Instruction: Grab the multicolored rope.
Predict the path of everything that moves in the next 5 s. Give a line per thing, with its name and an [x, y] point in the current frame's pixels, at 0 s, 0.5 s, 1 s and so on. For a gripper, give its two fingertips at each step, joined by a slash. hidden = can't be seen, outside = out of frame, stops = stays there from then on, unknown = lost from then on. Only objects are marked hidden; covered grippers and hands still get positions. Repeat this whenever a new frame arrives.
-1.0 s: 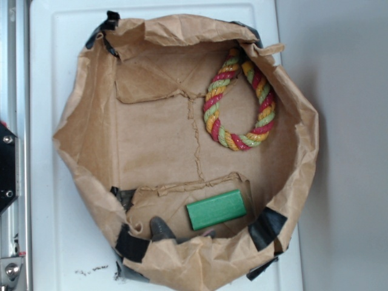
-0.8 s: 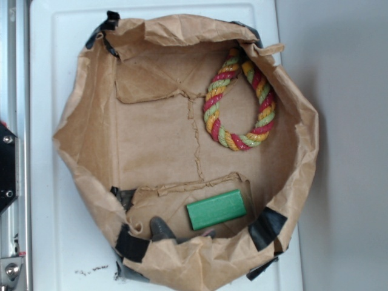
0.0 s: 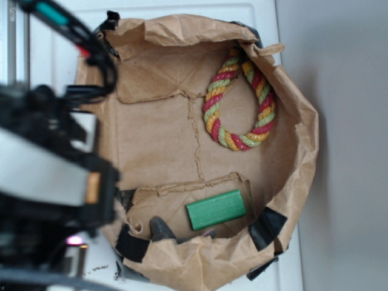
robot's right gripper: [96, 148]/[87, 241] [164, 133]/[151, 216] [165, 133]/[152, 215] [195, 124]/[188, 190] [205, 103]/[199, 163] [216, 98]/[212, 156] [214, 108]/[204, 161] [199, 117]/[186, 168] [211, 94]/[199, 147] [223, 82]/[215, 133] [217, 101]/[207, 150]

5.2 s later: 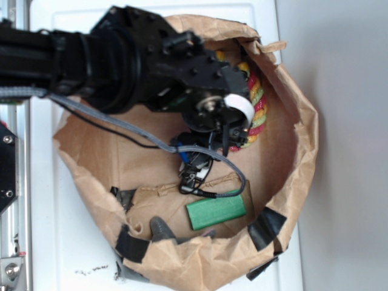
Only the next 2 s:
multicolored rope: [231, 105] [229, 106] [226, 107] [213, 105] [200, 104]
robot's right gripper: [215, 108]/[203, 156] [211, 110]/[198, 156] [206, 123]/[198, 151] [205, 129]/[199, 150] [195, 127]/[189, 148]

